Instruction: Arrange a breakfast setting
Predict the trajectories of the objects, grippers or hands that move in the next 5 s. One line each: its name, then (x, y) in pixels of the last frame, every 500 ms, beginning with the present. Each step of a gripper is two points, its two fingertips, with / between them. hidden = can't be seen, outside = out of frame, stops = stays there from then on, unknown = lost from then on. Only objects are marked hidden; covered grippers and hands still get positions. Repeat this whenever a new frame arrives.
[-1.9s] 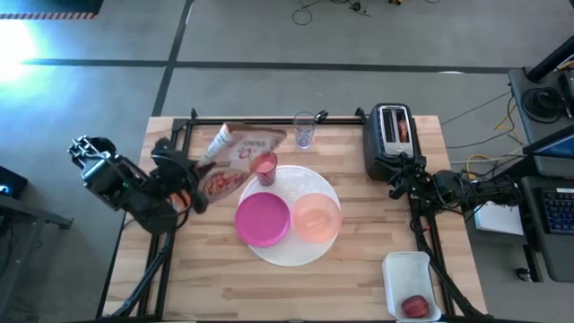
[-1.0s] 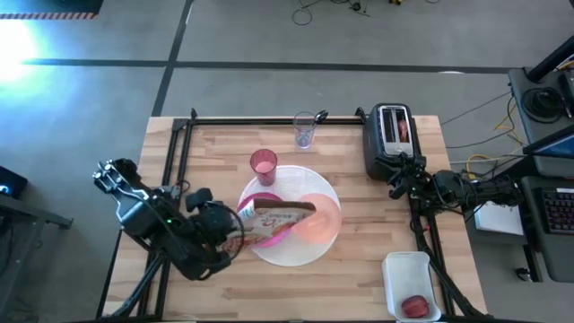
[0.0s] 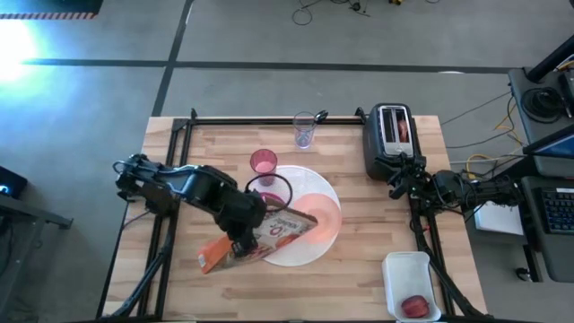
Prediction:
orange and white cereal bag: (259, 236) (264, 238) (265, 246) (265, 252) (268, 254) (279, 248) (283, 249) (288, 246) (296, 243) (301, 243) (304, 242)
robot's left gripper: (244, 232)/(244, 232) (254, 230)/(254, 230) (258, 236)/(258, 236) (264, 232)/(264, 232) (269, 226)/(269, 226) (278, 216)/(278, 216) (283, 213)/(283, 213) (286, 211)/(286, 211) (293, 206)/(293, 206) (297, 204)/(297, 204) (300, 200)/(300, 200)

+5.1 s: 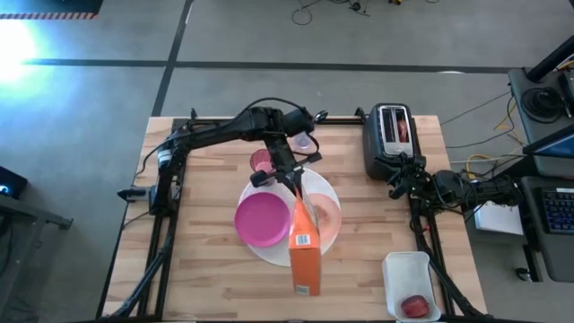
orange and white cereal bag: (305, 241) (309, 242) (306, 243) (305, 244) (306, 243) (308, 243) (305, 245) (294, 249) (277, 226) (266, 222) (255, 217)
robot's left gripper: (300, 200)/(300, 200) (299, 200)/(299, 200) (299, 201)/(299, 201) (300, 202)/(300, 202) (300, 202)/(300, 202) (300, 202)/(300, 202) (300, 202)/(300, 202) (291, 227)/(291, 227) (267, 217)/(267, 217) (254, 214)/(254, 214) (238, 216)/(238, 216)

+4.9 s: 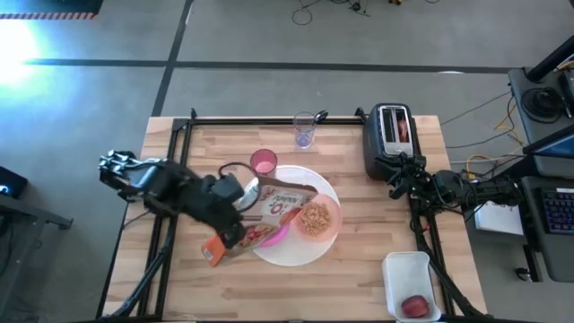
orange and white cereal bag: (257, 218) (243, 214) (224, 187) (220, 179) (214, 161) (208, 144) (203, 138) (200, 138) (203, 139) (209, 142) (214, 144)
robot's left gripper: (242, 216)/(242, 216) (227, 207)/(227, 207) (207, 184)/(207, 184) (202, 176)/(202, 176) (198, 153)/(198, 153) (194, 134)/(194, 134) (192, 129)/(192, 129) (190, 130)/(190, 130) (199, 137)/(199, 137) (211, 153)/(211, 153) (216, 161)/(216, 161)

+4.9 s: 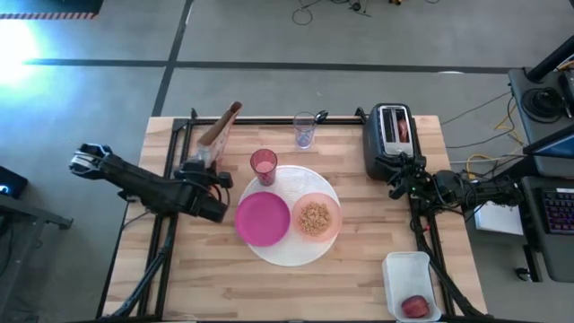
orange and white cereal bag: (213, 144) (216, 144) (218, 144) (210, 138) (200, 133) (197, 132) stops
robot's left gripper: (216, 161)/(216, 161) (213, 154)/(213, 154) (218, 161)/(218, 161) (212, 158)/(212, 158) (202, 150)/(202, 150) (195, 147)/(195, 147) (198, 149)/(198, 149) (198, 154)/(203, 154) (197, 162)/(206, 161) (193, 167)/(207, 166) (197, 179)/(212, 179)

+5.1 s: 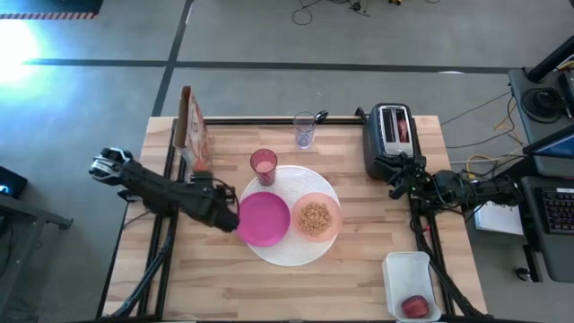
robot's left gripper: (200, 185)/(216, 185) (222, 200)/(234, 209) (233, 206)/(241, 220) (225, 197)/(233, 210) (218, 181)/(227, 194) (216, 177)/(225, 190) (217, 181)/(226, 192) (217, 180)/(226, 192) stops
robot's right gripper: (374, 162)/(375, 159) (374, 162)/(375, 159) (374, 162)/(375, 159) (374, 162)/(375, 159) (375, 161)/(376, 158) (379, 157)/(380, 154) (383, 143)/(385, 141) (394, 142)/(398, 141) (395, 146)/(404, 146) (401, 132)/(409, 132) (400, 128)/(408, 128)

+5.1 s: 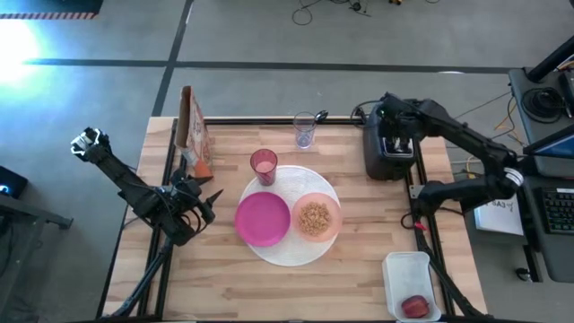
brown toast slice: (402, 132) (402, 132) (402, 132) (402, 132) (402, 132) (402, 132) (402, 132) (401, 129) (400, 123) (387, 117) (334, 121)
robot's right gripper: (400, 128)/(408, 128) (395, 126)/(403, 126) (395, 126)/(402, 126) (396, 129)/(402, 128) (395, 128)/(399, 128) (396, 128)/(398, 128) (396, 122)/(397, 121) (399, 117)/(400, 117) (401, 106)/(403, 106) (398, 99)/(400, 100) (338, 109)/(340, 109)

